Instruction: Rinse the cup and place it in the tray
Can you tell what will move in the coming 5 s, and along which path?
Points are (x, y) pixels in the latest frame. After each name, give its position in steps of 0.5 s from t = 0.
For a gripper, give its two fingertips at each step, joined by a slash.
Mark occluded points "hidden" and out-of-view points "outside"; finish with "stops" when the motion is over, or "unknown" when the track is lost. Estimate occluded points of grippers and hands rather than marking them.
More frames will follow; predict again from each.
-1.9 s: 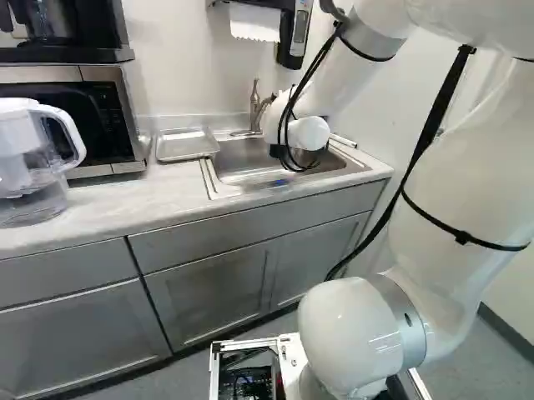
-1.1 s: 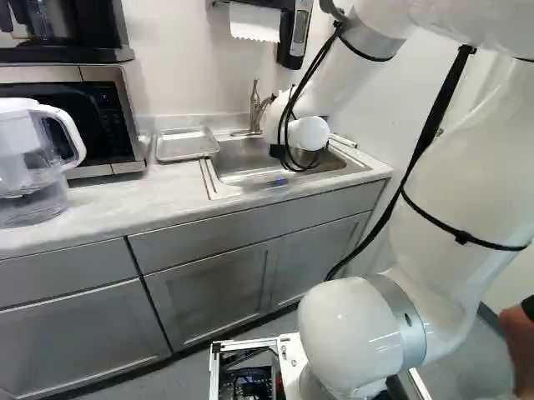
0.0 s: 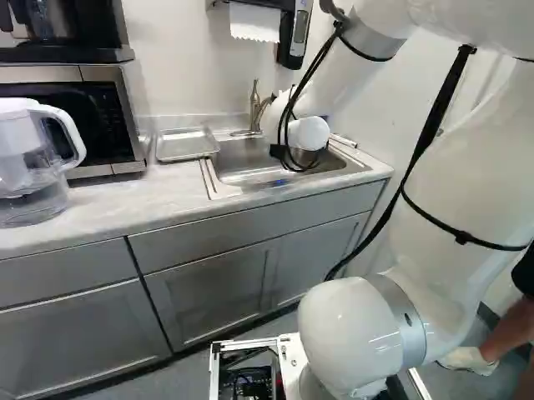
dark blue cup: (277, 138) (277, 138) (277, 138) (277, 138) (277, 138) (277, 138) (277, 138) (277, 138) (274, 138) (265, 137) (255, 136)
black robot gripper: (267, 135)/(287, 133) (267, 135)/(287, 133) (267, 135)/(287, 133) (267, 135)/(287, 133) (267, 135)/(287, 133) (267, 135)/(287, 133) (267, 135)/(287, 133) (267, 135)/(287, 133) (264, 135)/(284, 133) (256, 134)/(276, 133) (246, 133)/(266, 132)

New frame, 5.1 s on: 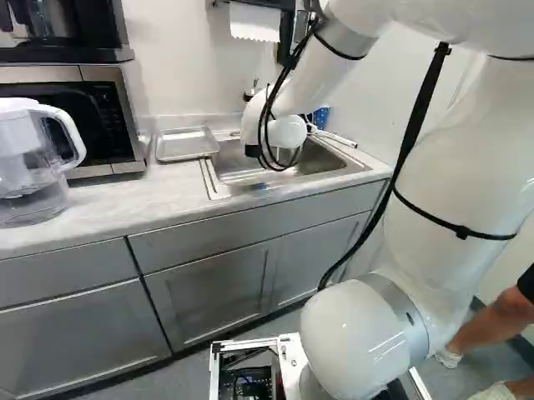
dark blue cup: (253, 136) (248, 130) (245, 122) (243, 115) (242, 113) (242, 111) (241, 109) stops
black robot gripper: (244, 132)/(264, 132) (238, 126)/(258, 126) (235, 119)/(256, 118) (233, 112)/(253, 112) (233, 108)/(253, 111) (233, 104)/(252, 111) (233, 101)/(250, 111) (235, 98)/(249, 112) (237, 96)/(247, 113) (240, 95)/(243, 114) (242, 95)/(241, 115)

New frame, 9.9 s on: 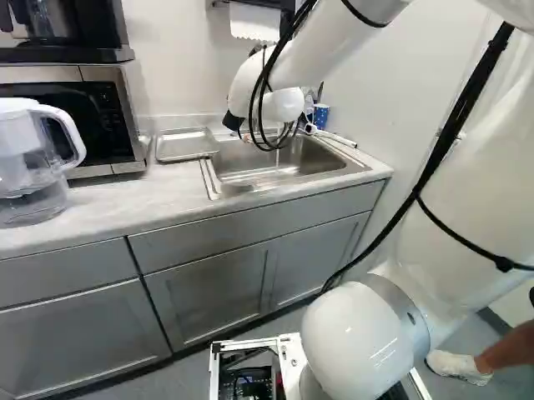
dark blue cup: (241, 108) (241, 109) (239, 109) (231, 108) (217, 106) (204, 105) (193, 109) (188, 118) (188, 125) stops
black robot gripper: (233, 101)/(251, 110) (231, 104)/(252, 107) (229, 105)/(250, 105) (221, 105)/(241, 104) (207, 104)/(228, 102) (193, 103)/(215, 101) (182, 106)/(203, 105) (177, 115)/(199, 113) (177, 123)/(199, 121) stops

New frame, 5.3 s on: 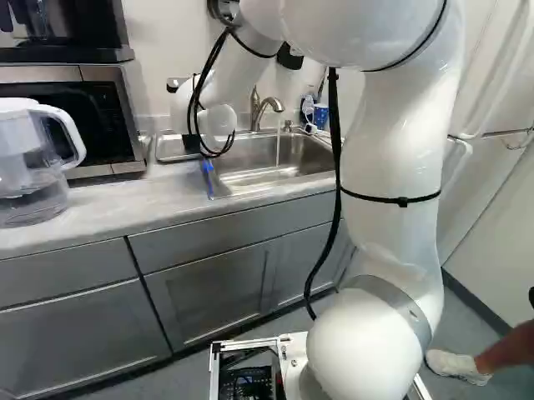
black robot gripper: (177, 126)/(199, 124) (177, 126)/(199, 124) (167, 126)/(208, 123) (165, 119)/(207, 116) (164, 112)/(206, 109) (164, 105)/(206, 102) (173, 96)/(216, 93) (185, 86)/(228, 84) (196, 77)/(240, 74) (209, 69)/(253, 67) (220, 63)/(264, 62)

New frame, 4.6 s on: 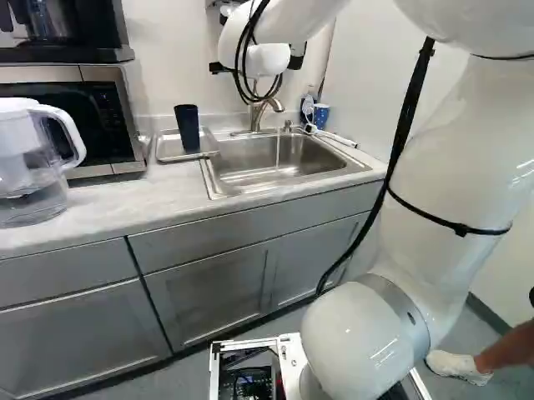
black robot gripper: (211, 68)/(255, 66) (222, 62)/(266, 61) (227, 62)/(270, 62) (222, 66)/(265, 65) (219, 70)/(262, 68) (219, 73)/(262, 72) (219, 76)/(262, 75) (220, 80)/(263, 78) (221, 83)/(263, 82) (224, 89)/(267, 88) (227, 107)/(268, 105)

